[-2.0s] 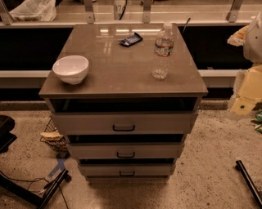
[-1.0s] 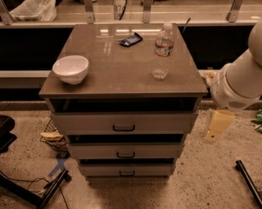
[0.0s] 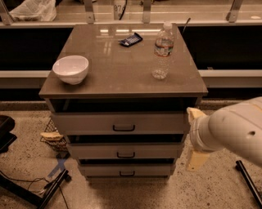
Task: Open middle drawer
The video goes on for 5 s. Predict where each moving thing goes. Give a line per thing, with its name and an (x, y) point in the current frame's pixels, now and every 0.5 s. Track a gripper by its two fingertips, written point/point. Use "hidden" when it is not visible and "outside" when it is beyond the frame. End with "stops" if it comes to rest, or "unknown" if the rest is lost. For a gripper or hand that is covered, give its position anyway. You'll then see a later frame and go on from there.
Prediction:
robot gripper: (189, 109)/(190, 169) (185, 118)/(187, 178) (183, 120)/(186, 180) (168, 128)/(170, 183) (156, 134)/(159, 186) (150, 139)/(154, 188) (148, 142)/(152, 190) (145, 144)/(149, 191) (141, 148)/(145, 193) (137, 151)/(140, 195) (133, 153)/(134, 196)

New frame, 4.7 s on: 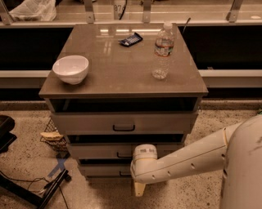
gray drawer with black handle: (125, 149) (125, 149) (125, 149) (125, 149) (125, 149) (125, 150) (125, 153) (125, 158) stops
robot gripper: (136, 152)/(139, 196) (131, 153)/(132, 196) (126, 153)/(127, 197) (124, 152)/(125, 193) (122, 151)/(124, 189) (122, 155)/(123, 179) (122, 161)/(122, 168) (124, 170)/(124, 175) (124, 172)/(124, 177) (125, 172)/(125, 177) (126, 173)/(126, 179)

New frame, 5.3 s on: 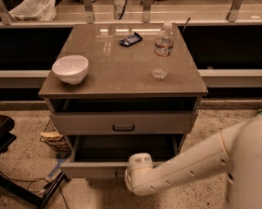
gray drawer with black handle: (124, 158) (124, 158) (124, 158) (124, 158) (124, 158) (124, 158) (124, 158) (124, 158) (124, 158) (124, 161) (124, 168)
robot gripper: (128, 174)/(128, 180) (135, 193)/(135, 198) (140, 190)/(141, 195) (148, 172)/(149, 176) (146, 169)/(147, 174) (135, 157)/(136, 162) (129, 150)/(130, 154) (130, 152)/(131, 157) (131, 154)/(133, 159) (135, 159)/(136, 163) (142, 168)/(143, 173)

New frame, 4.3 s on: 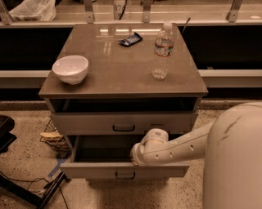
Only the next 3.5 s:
gray drawer with black handle: (124, 158) (124, 166) (124, 173) (124, 173) (124, 177) (124, 180) stops
robot gripper: (132, 156)/(133, 160) (140, 165)/(141, 170) (147, 174)/(148, 179) (148, 181)/(150, 185) (150, 191)/(152, 195) (155, 199)/(157, 204) (158, 200)/(160, 205) (157, 195)/(160, 205)

